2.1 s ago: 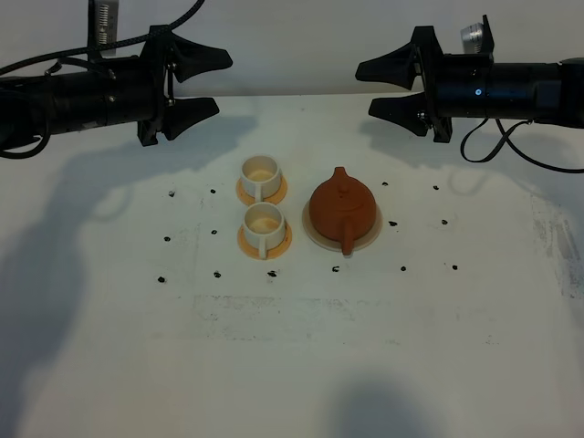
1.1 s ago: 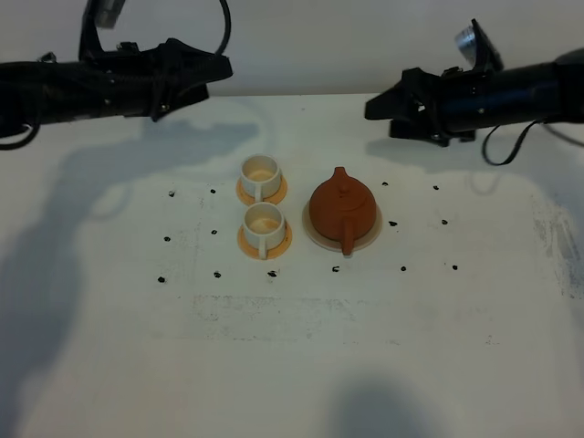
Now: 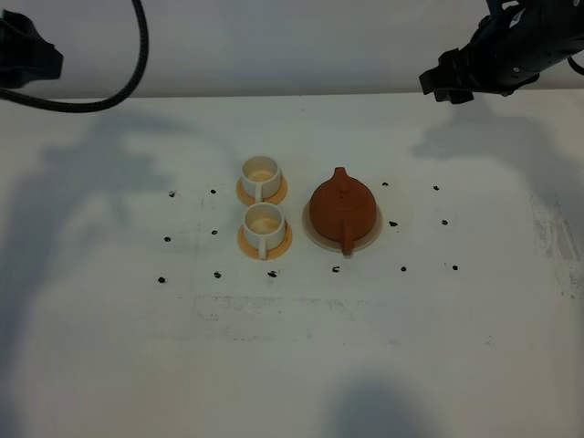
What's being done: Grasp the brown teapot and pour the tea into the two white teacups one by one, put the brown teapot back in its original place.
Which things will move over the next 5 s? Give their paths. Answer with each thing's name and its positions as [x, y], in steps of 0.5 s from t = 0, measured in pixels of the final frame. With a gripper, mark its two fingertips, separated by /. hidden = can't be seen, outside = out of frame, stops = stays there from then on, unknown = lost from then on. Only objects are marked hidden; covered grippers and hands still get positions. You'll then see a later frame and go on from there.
right gripper: [435, 97]/[455, 100] [429, 90]/[447, 95] [414, 99]/[433, 102] [404, 105]/[424, 109] [394, 111]/[414, 116] [388, 115]/[408, 120] [387, 118]/[408, 121] [368, 145]/[388, 146] [358, 182]/[378, 184] [361, 218]/[382, 223] [350, 221]/[377, 214]

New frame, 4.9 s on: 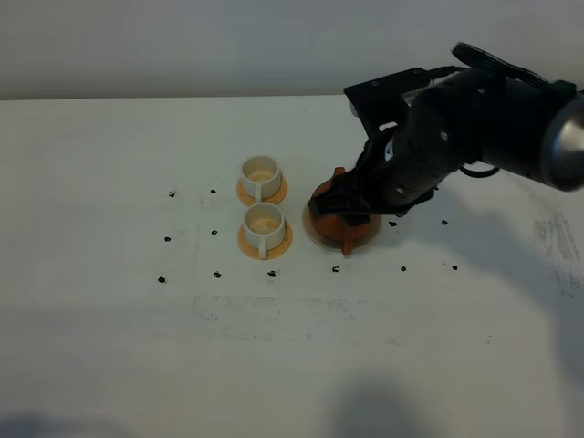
brown teapot: [342, 209] [342, 209] [342, 209] [342, 209] [342, 209] [342, 209] [342, 209] [341, 206] [340, 203] [339, 200] [324, 181]
right gripper: [351, 223]/[376, 216] [344, 215]/[381, 209] [341, 226]/[380, 226] [338, 243]/[376, 232] [337, 244]/[374, 234] [336, 242]/[371, 234] [338, 243]/[372, 235] [345, 238]/[370, 232] [351, 234]/[369, 229] [357, 228]/[366, 225] [347, 211]/[356, 208]

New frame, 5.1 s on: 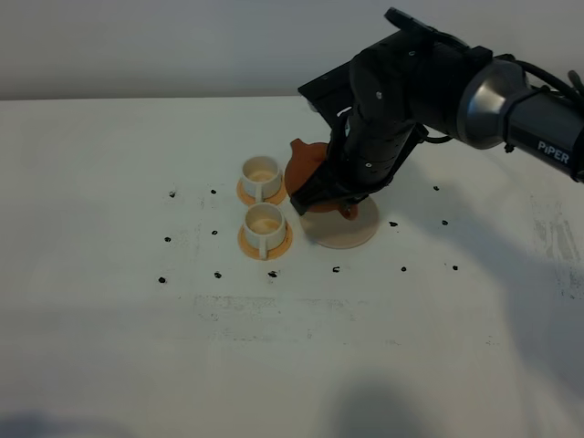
brown teapot: [320, 177] [317, 186] [320, 202] [322, 220] [323, 220] [324, 216] [314, 224] [316, 217] [315, 216] stops
right gripper: [344, 207]/[353, 203] [343, 218]/[353, 213] [348, 231]/[356, 227] [349, 242]/[357, 237] [350, 239]/[358, 233] [351, 232]/[358, 226] [342, 233]/[349, 227] [345, 223]/[351, 218] [344, 220]/[350, 215] [344, 217]/[349, 211] [343, 214]/[349, 208]

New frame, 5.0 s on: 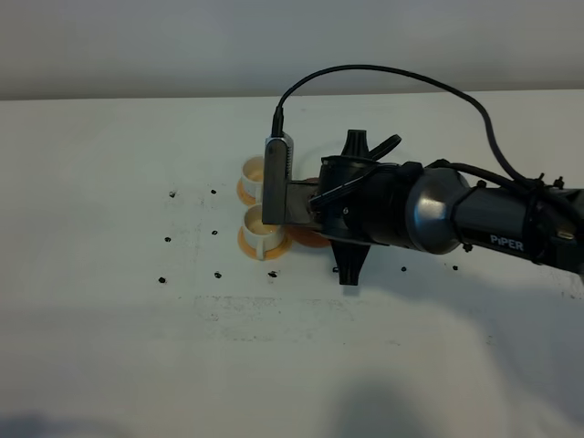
brown teapot: [314, 213] [316, 207] [318, 202] [319, 199] [318, 197] [316, 198] [314, 199] [313, 195] [313, 193] stops
right gripper: [343, 214]/[349, 208] [345, 206]/[350, 200] [346, 200]/[351, 194] [346, 195]/[352, 190] [346, 193]/[351, 188] [343, 194]/[349, 189] [340, 195]/[346, 190] [340, 190]/[346, 185] [340, 188]/[345, 182] [337, 187]/[342, 181] [336, 184]/[341, 178]

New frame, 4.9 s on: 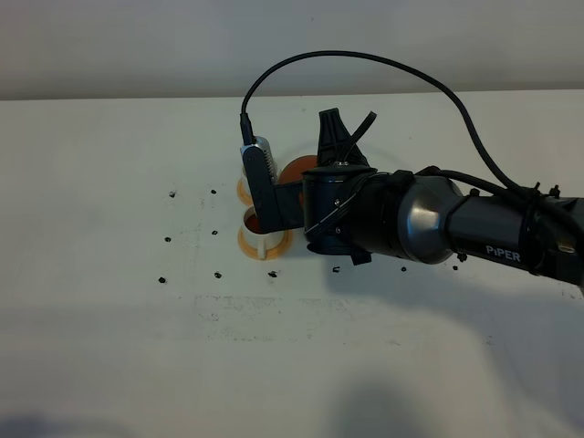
brown teapot: [310, 191] [310, 187] [311, 183] [311, 183] [311, 183] [310, 187] [309, 195] [309, 182] [286, 209] [283, 234] [306, 255]
right gripper: [336, 184]/[341, 179] [335, 181]/[340, 175] [334, 176]/[339, 171] [334, 176]/[339, 170] [334, 175]/[339, 170] [335, 181]/[340, 176] [336, 191]/[341, 186] [341, 186]/[347, 181] [321, 225]/[328, 219] [317, 253]/[325, 247] [337, 276]/[344, 271]

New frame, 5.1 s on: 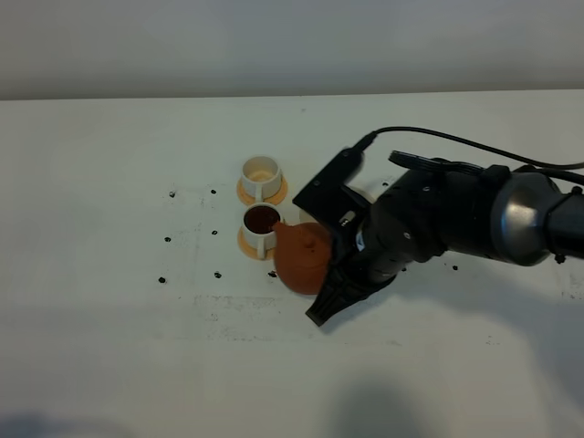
brown teapot: [310, 258] [320, 240] [329, 187] [331, 156] [322, 151] [308, 161] [308, 153] [306, 152] [305, 152] [303, 143] [302, 139]
right gripper: [340, 280]/[348, 275] [350, 260]/[357, 255] [359, 204]/[366, 199] [360, 169]/[367, 164] [351, 160]/[357, 155] [338, 166]/[344, 160] [338, 156]/[344, 150] [335, 151]/[341, 145] [334, 148]/[340, 143] [331, 138]/[336, 132] [329, 132]/[335, 127]

